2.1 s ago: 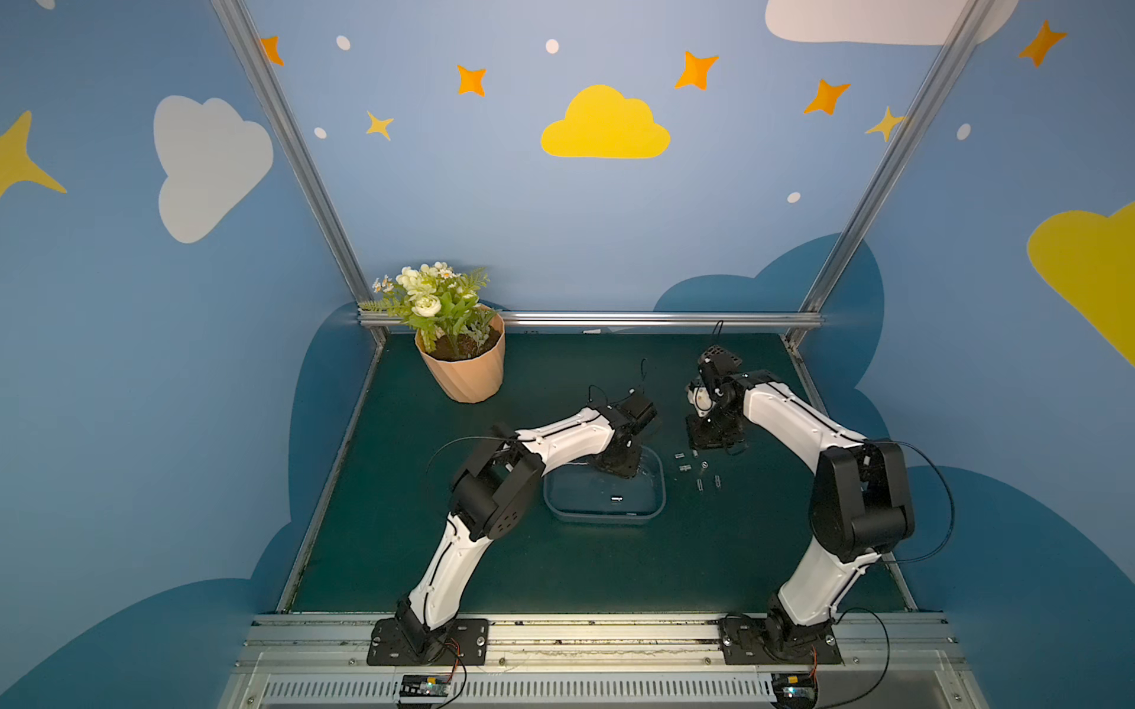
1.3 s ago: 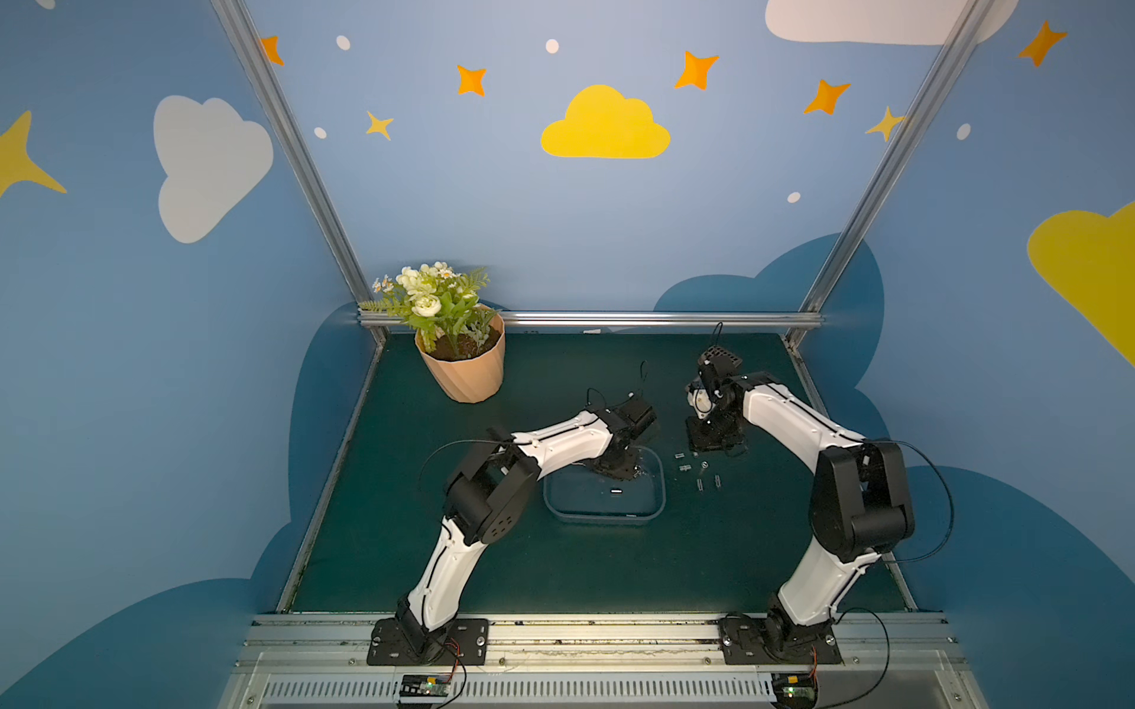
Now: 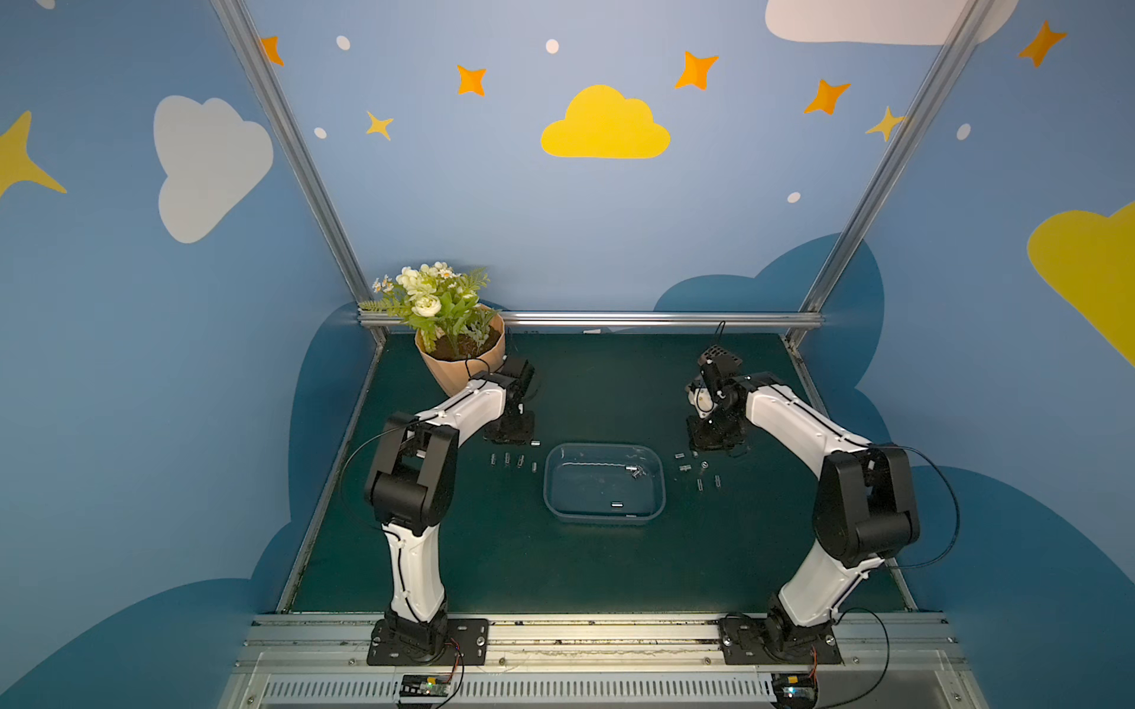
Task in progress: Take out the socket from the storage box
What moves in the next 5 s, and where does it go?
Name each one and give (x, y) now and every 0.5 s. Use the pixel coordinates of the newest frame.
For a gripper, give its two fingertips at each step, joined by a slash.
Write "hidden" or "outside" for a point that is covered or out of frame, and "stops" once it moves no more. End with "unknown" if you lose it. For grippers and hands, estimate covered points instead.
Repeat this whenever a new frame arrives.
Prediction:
right gripper: (708, 448)/(722, 447) (708, 448)/(722, 447) (708, 448)/(722, 447) (688, 451)/(703, 447) (651, 460)/(665, 455) (637, 471)/(649, 466) (633, 475)/(645, 470) (635, 475)/(644, 471) (640, 471)/(649, 467) (677, 437)/(686, 434) (709, 441)/(718, 439)

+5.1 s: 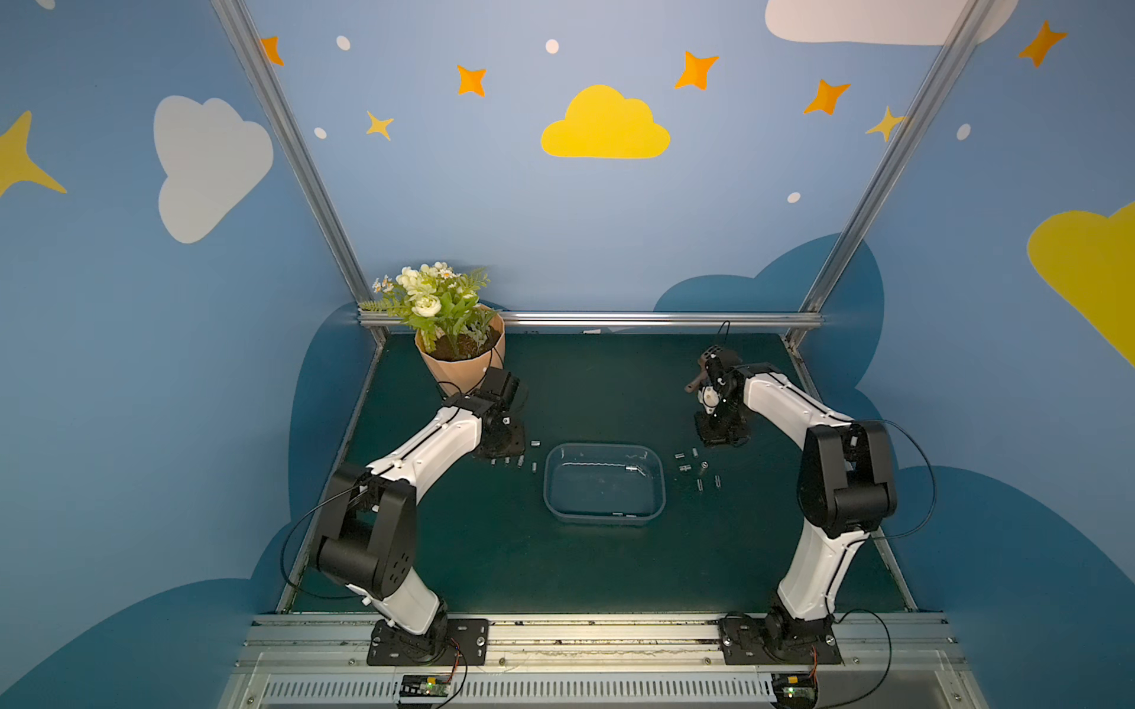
left gripper: (495, 454)/(509, 454) (493, 454)/(507, 454) (491, 454)/(506, 454) (501, 450)/(515, 451) (542, 446)/(556, 449) (596, 458)/(610, 462) (618, 469)/(632, 472) stops

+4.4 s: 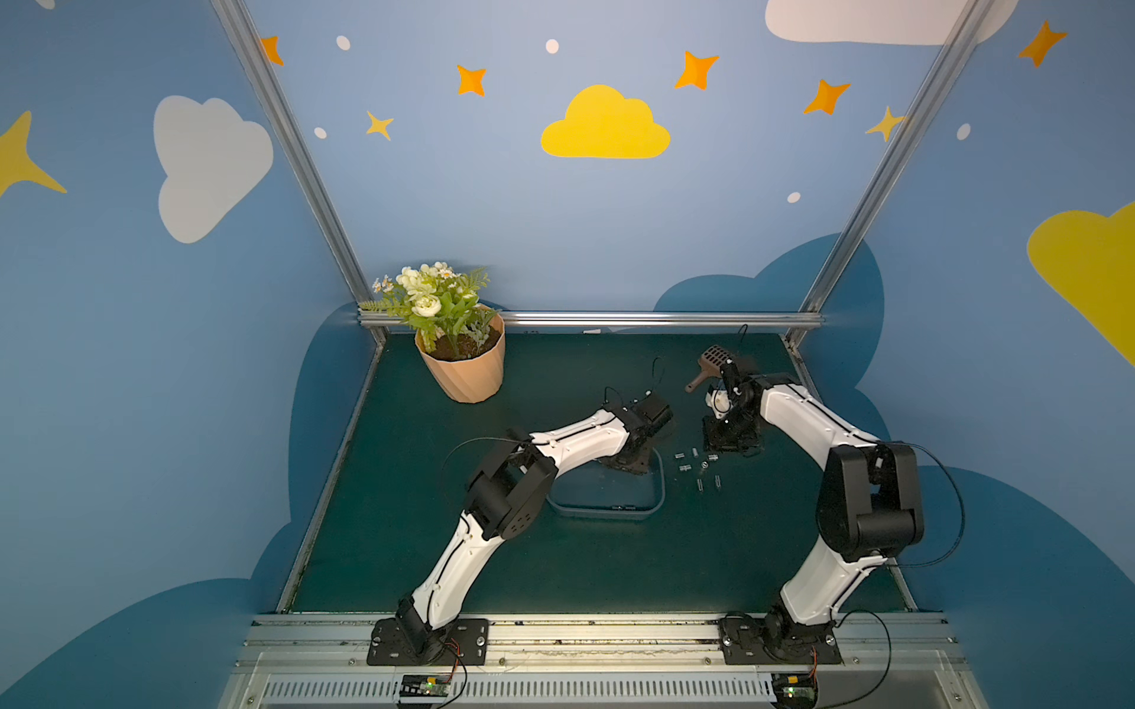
left gripper: (626, 468)/(635, 471) (623, 469)/(632, 472) (621, 469)/(629, 473) (592, 470)/(601, 473) (524, 471)/(533, 473) (504, 481)/(512, 483) (500, 485)/(510, 486) (498, 480)/(510, 481) stops
right gripper: (722, 452)/(736, 452) (721, 453)/(735, 453) (720, 453)/(735, 453) (715, 452)/(729, 451) (701, 446)/(716, 444) (692, 444)/(706, 441) (686, 442)/(700, 439) (675, 444)/(689, 439) (659, 450)/(673, 445) (642, 462)/(655, 456) (633, 469)/(645, 464)

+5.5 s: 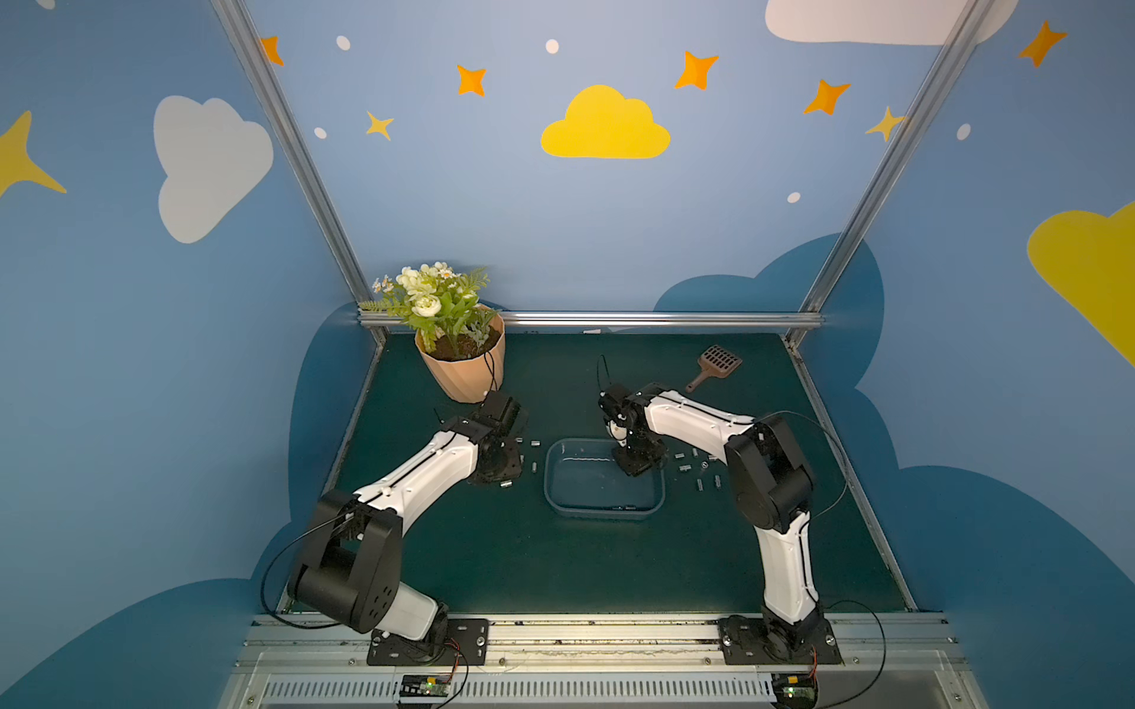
left gripper: (491, 477)/(505, 479) (491, 477)/(505, 479) (493, 466)/(507, 468) (493, 461)/(507, 463) (493, 461)/(508, 463) (495, 463)/(509, 464) (495, 463)/(509, 464) (495, 456)/(509, 457) (497, 444)/(511, 446) (503, 416)/(517, 417) (518, 388)/(527, 385)
right gripper: (633, 471)/(644, 466) (635, 471)/(644, 468) (632, 470)/(641, 466) (662, 450)/(671, 446) (709, 459)/(718, 457) (729, 470)/(738, 470) (724, 475)/(732, 475) (722, 475)/(736, 475) (730, 456)/(744, 455) (698, 452)/(713, 447) (644, 472)/(658, 465)

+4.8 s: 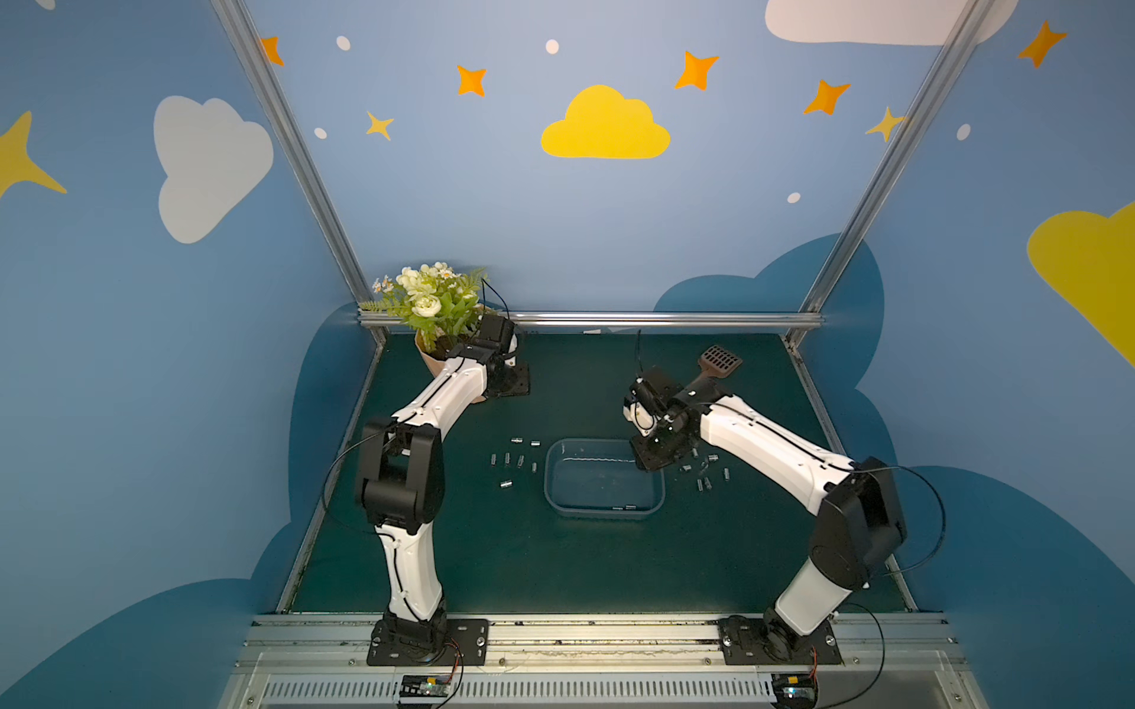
blue translucent storage box: (605, 479) (605, 479) (605, 479) (605, 479) (605, 479) (605, 479) (605, 479) (602, 489) (598, 502) stops
small metal socket: (617, 507) (617, 507) (617, 507) (617, 507) (617, 507) (617, 507) (617, 507) (614, 506) (610, 505) (572, 495) (567, 493)
small metal socket: (631, 507) (631, 507) (631, 507) (631, 507) (631, 507) (631, 507) (631, 507) (627, 507) (622, 507) (589, 492) (586, 490)
left gripper: (509, 392)/(523, 392) (530, 382)/(532, 374) (542, 379)/(537, 368) (543, 381)/(537, 370) (547, 398)/(542, 389) (549, 407)/(544, 398) stops
right gripper: (658, 468)/(672, 461) (622, 478)/(638, 472) (615, 499)/(630, 495) (630, 484)/(650, 480) (652, 470)/(677, 468) (658, 479)/(682, 478) (659, 492)/(681, 492) (659, 495)/(675, 495) (658, 496)/(667, 495) (661, 499)/(670, 499) (666, 506)/(675, 504)

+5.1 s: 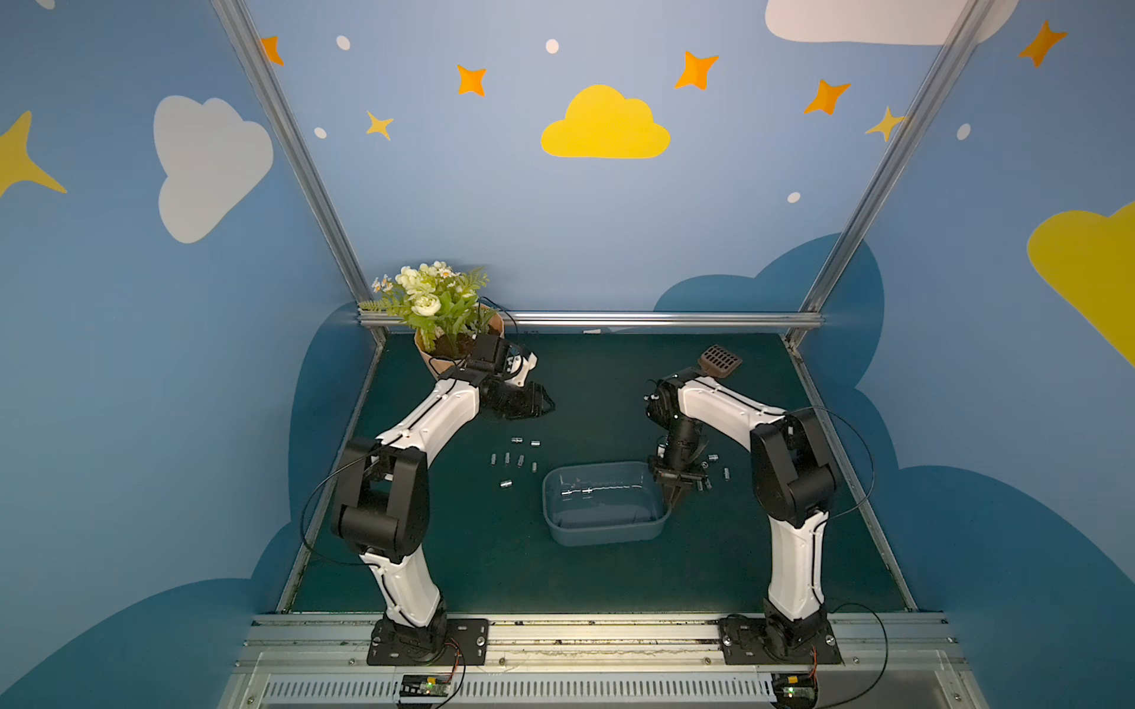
blue translucent storage box: (605, 503) (606, 505) (607, 505) (607, 505) (607, 505) (607, 503) (607, 501) (607, 500) (607, 500) (624, 480) (626, 475)
small metal socket: (567, 493) (567, 503) (567, 505) (567, 504) (567, 503) (566, 502) (566, 501) (563, 495) (568, 503) (598, 481) (642, 465)
left gripper: (553, 408)/(548, 399) (553, 408)/(548, 399) (548, 405)/(542, 396) (536, 418)/(537, 408) (530, 428)/(534, 417) (527, 433)/(533, 422) stops
right gripper: (667, 507)/(676, 505) (657, 492)/(683, 493) (636, 464)/(666, 461) (624, 487)/(646, 481) (601, 492)/(618, 485) (586, 493)/(600, 487) (582, 492)/(593, 488) (586, 492)/(595, 489) (632, 473)/(641, 469) (678, 476)/(687, 474) (686, 479)/(695, 477)

